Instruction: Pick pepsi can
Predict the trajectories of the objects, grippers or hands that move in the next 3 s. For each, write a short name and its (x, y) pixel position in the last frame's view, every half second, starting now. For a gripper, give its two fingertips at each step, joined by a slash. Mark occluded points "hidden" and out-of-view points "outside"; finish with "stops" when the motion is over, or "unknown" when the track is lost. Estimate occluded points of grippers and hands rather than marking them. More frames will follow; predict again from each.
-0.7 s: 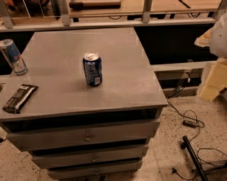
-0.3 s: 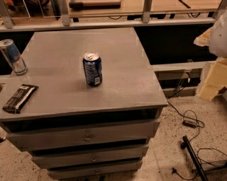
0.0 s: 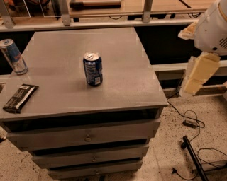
blue Pepsi can: (93, 69) (93, 69) (93, 69) (93, 69) (92, 68) (90, 63) (88, 54)
robot gripper with yellow fingers: (184, 96)/(179, 36) (144, 77)/(134, 25) (112, 75)/(104, 35) (94, 79)/(90, 48) (92, 75)/(90, 53) (89, 70)/(89, 55) (88, 63)/(87, 46)

